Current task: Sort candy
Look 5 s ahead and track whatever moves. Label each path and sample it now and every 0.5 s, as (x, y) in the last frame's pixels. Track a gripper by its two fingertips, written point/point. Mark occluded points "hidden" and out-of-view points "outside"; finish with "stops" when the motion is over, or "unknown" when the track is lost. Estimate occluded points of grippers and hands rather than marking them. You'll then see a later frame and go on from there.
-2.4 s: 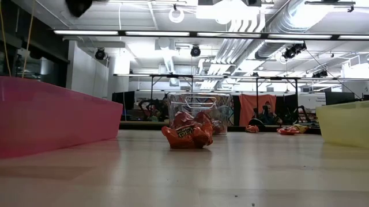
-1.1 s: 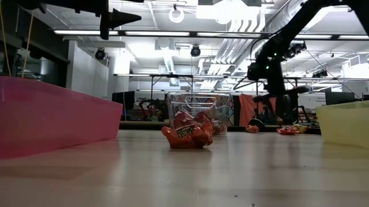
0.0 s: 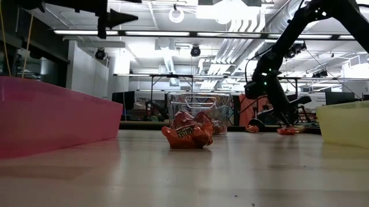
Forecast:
yellow candy packet: (299, 129) (246, 85) hidden hidden hidden hidden hidden hidden (144, 16) (135, 1) hidden
robot's left gripper: (139, 17)/(141, 3) (130, 5)/outside outside outside outside outside outside outside outside outside outside
robot's right gripper: (292, 129)/(293, 129) (254, 88)/(254, 88) (199, 16)/(199, 16) outside outside outside outside (230, 2)/(230, 2) (144, 9)/(144, 9) outside outside

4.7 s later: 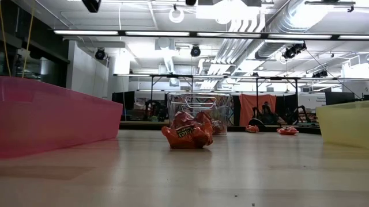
yellow candy packet: hidden hidden hidden hidden hidden hidden (81, 41) (60, 54) hidden hidden hidden
robot's left gripper: outside outside outside outside outside outside (58, 63)/(58, 62) (48, 73)/(45, 59) (48, 65)/(23, 48) (63, 76)/(41, 76) (111, 37)/(104, 20)
robot's right gripper: outside outside outside outside outside outside outside outside/(211, 3) outside/(212, 2) outside/(211, 1) (206, 44)/(206, 67)

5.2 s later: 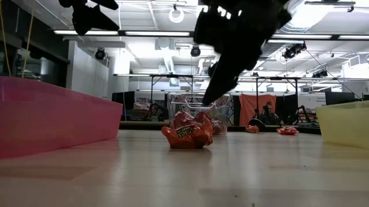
orange Reese's candy packet: (187, 136) (187, 136) (204, 88) (222, 40) (245, 4) (310, 43) (354, 82) hidden hidden hidden hidden
robot's left gripper: (118, 29)/(117, 9) (120, 30)/(122, 11) (121, 29)/(122, 11) (129, 19)/outside outside (163, 6)/outside (162, 13)/outside (161, 14)/outside (157, 1)/outside outside outside
robot's right gripper: (205, 87)/(201, 100) (199, 131)/(192, 133) (205, 94)/(205, 95) (229, 10)/(229, 10) outside (312, 35)/(312, 35) outside outside (291, 12)/(296, 38) (249, 49)/(259, 63) (261, 102)/(275, 103)

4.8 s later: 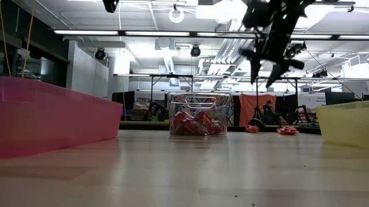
red candy packet: (288, 131) (288, 131) (288, 130) (277, 97) (263, 56) (253, 24) hidden hidden hidden hidden hidden
robot's left gripper: outside outside outside outside outside outside outside outside (141, 2)/outside stops
robot's right gripper: (251, 83)/(265, 86) (279, 122)/(294, 121) (289, 130)/(294, 130) (280, 106)/(280, 106) (254, 44)/(254, 44) (265, 20)/(265, 20) outside outside outside outside outside

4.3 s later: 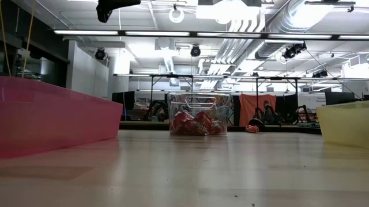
red candy packet: hidden hidden hidden hidden hidden hidden hidden (308, 37) (250, 27) (204, 40) (199, 71)
robot's right gripper: outside outside outside outside outside outside outside outside (215, 46)/(215, 46) (206, 41)/(206, 41) (198, 71)/(205, 76)

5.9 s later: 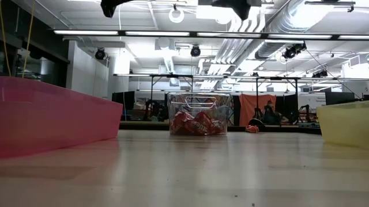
orange candy packet: hidden hidden hidden hidden hidden hidden hidden (128, 56) (145, 15) (145, 70) (145, 126)
robot's left gripper: outside (139, 15)/outside (96, 85)/(106, 86) (81, 108)/(85, 113) (69, 119)/(69, 124) (66, 122)/(66, 122) (83, 109)/(83, 109) (134, 31)/(134, 31) outside outside (147, 11)/(147, 11)
robot's right gripper: outside/(212, 7) outside/(213, 2) (220, 28)/(224, 39) (218, 38)/(223, 48) (213, 51)/(219, 61) (212, 49)/(218, 60) (211, 47)/(217, 59) (200, 22)/(204, 38) outside/(194, 12) outside/(193, 12) outside/(197, 9)

